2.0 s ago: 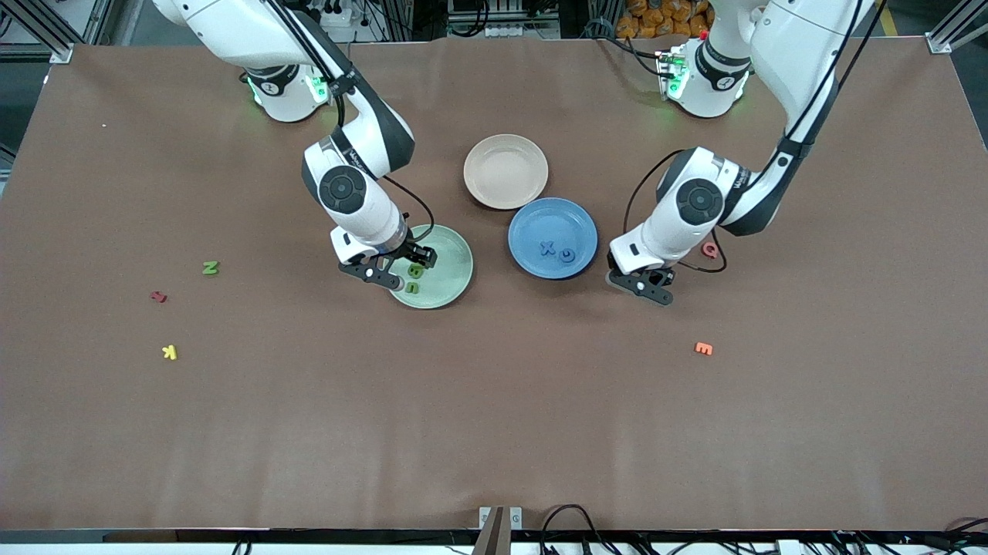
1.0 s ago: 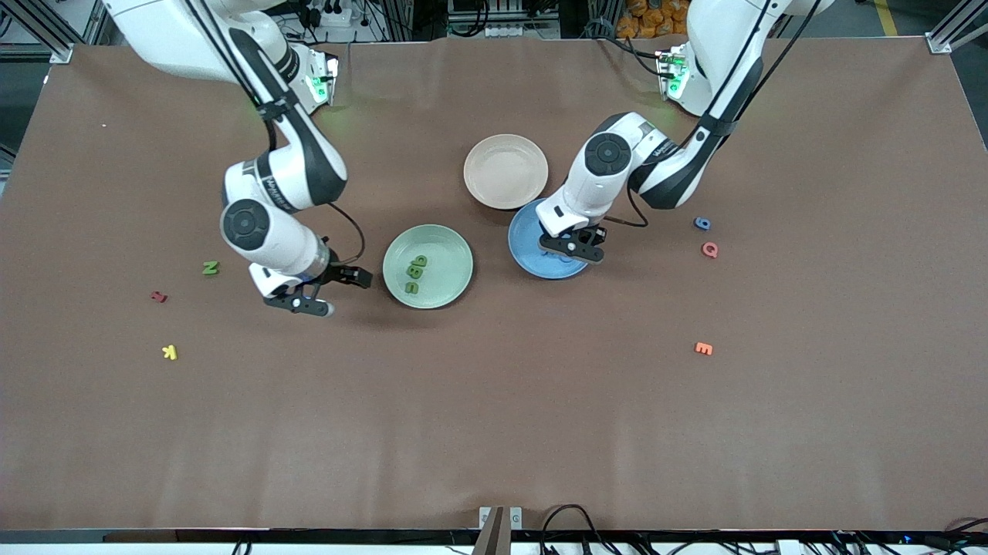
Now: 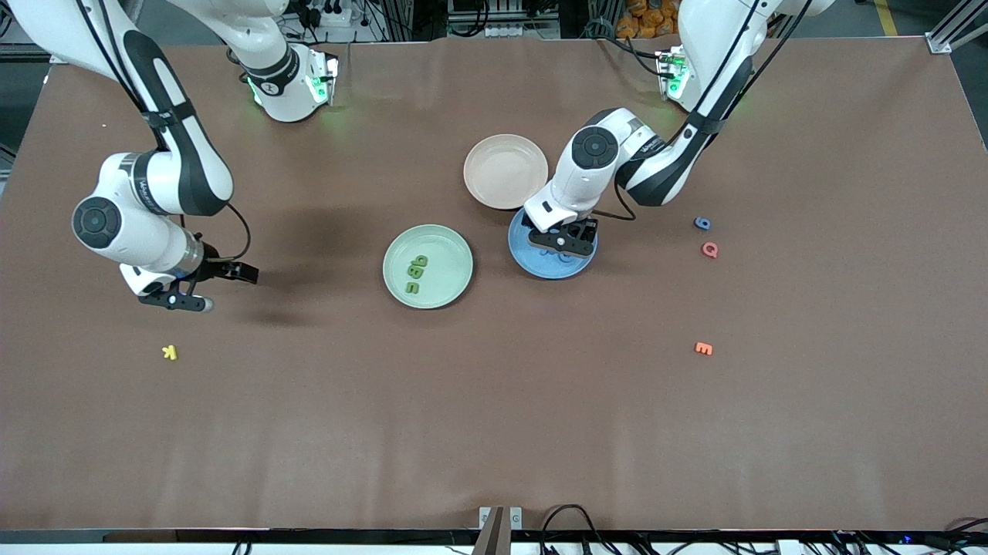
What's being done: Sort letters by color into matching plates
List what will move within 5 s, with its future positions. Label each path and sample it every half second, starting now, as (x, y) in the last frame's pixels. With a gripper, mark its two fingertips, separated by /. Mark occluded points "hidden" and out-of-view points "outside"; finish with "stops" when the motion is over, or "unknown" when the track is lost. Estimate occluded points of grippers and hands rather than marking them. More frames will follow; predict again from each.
robot's left gripper: (534, 232)/(572, 241) (555, 234)/(594, 242) (604, 242)/(645, 251) (624, 239)/(664, 249) (649, 238)/(687, 252) (665, 230)/(701, 247) (666, 220)/(701, 237) (679, 217)/(714, 232) stops
robot's right gripper: (215, 274)/(254, 279) (183, 266)/(222, 269) (175, 263)/(214, 264) (177, 255)/(216, 257) (185, 242)/(222, 243) (181, 249)/(220, 251) (181, 252)/(219, 254) (190, 256)/(226, 258) (195, 256)/(230, 258) stops

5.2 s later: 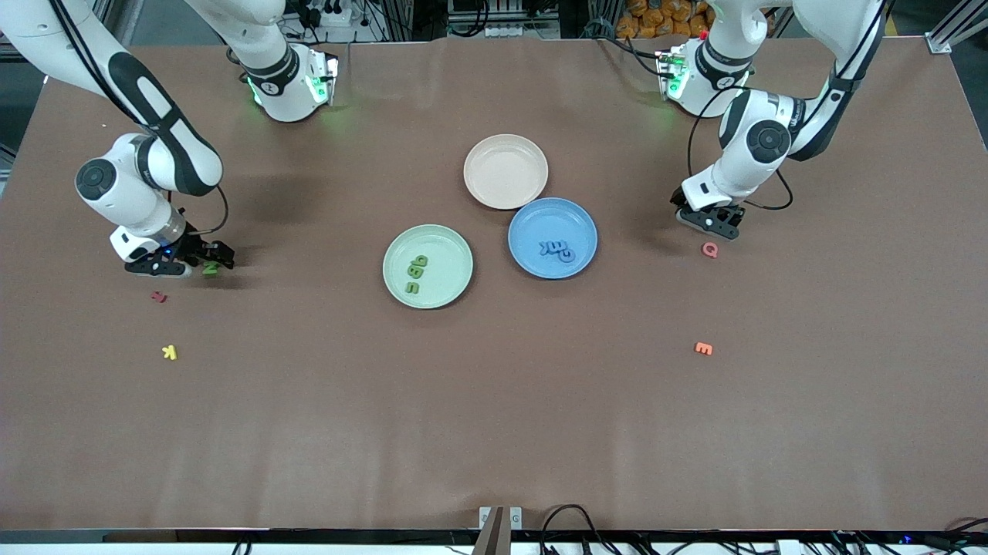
green letter N: (210, 268) (210, 268) (210, 268) (207, 271) (218, 274) (245, 276) (288, 268) (333, 256) (379, 243) (405, 242) (421, 245)
robot's left gripper: (679, 212)/(714, 227) (685, 214)/(715, 227) (693, 220)/(707, 226) (693, 223)/(707, 229) (699, 234)/(713, 239) (694, 243)/(709, 249) (658, 246)/(674, 250) (617, 251)/(633, 254) (581, 239)/(597, 241) (569, 227)/(584, 228) (561, 225)/(592, 228)
robot's right gripper: (196, 263)/(230, 265) (202, 267)/(223, 268) (203, 268)/(221, 269) (201, 269)/(215, 270) (202, 270)/(216, 271) (239, 275)/(253, 277) (281, 265)/(294, 269) (341, 249)/(354, 253) (373, 239)/(386, 244) (402, 236)/(414, 242) (415, 240)/(427, 248)

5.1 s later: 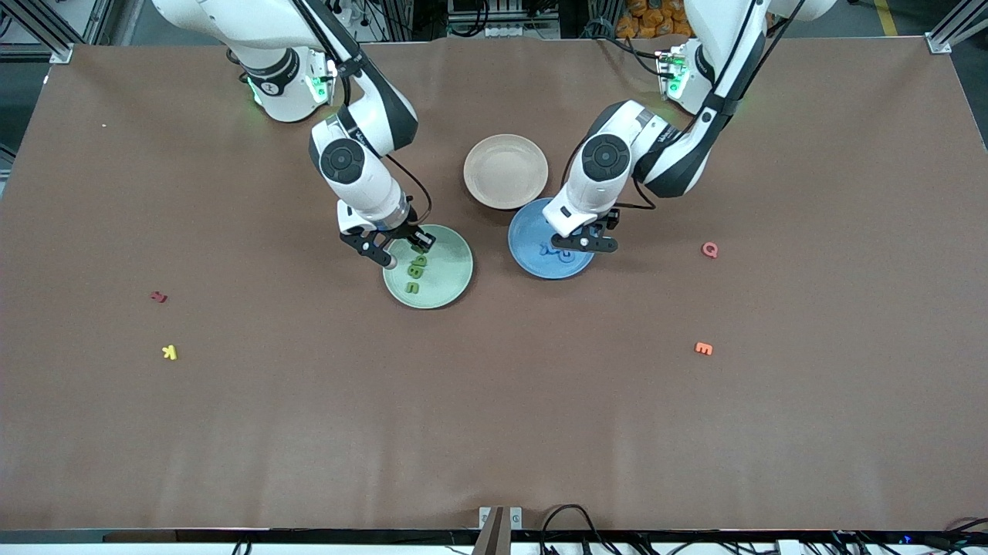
robot's left gripper: (560, 225)/(593, 228) (567, 238)/(608, 241) (637, 261)/(684, 267) (699, 266)/(750, 272) (740, 269)/(794, 270) (775, 253)/(835, 253) (784, 239)/(849, 240) (794, 227)/(859, 228) (798, 221)/(863, 221) (816, 219)/(881, 218) (808, 212)/(872, 211)
robot's right gripper: (415, 241)/(428, 248) (409, 239)/(433, 253) (379, 246)/(414, 260) (311, 273)/(348, 282) (241, 289)/(281, 293) (193, 297)/(236, 297) (138, 275)/(187, 275) (55, 233)/(114, 236) (26, 206)/(89, 210) (22, 190)/(86, 194) (41, 204)/(104, 207)

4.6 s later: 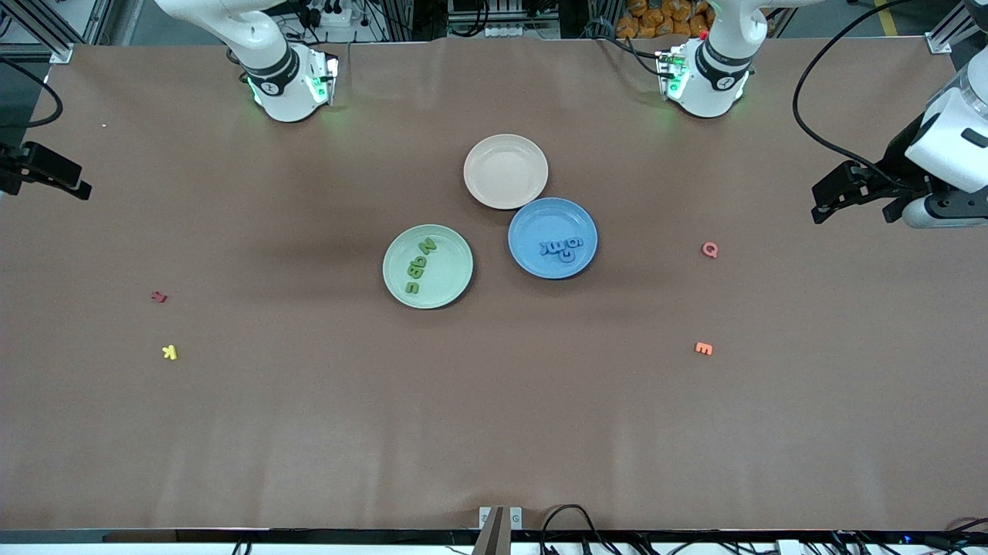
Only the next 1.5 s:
robot's right gripper: (24, 190)/(88, 194) (41, 204)/(104, 208) (41, 206)/(103, 210) (47, 209)/(111, 208)

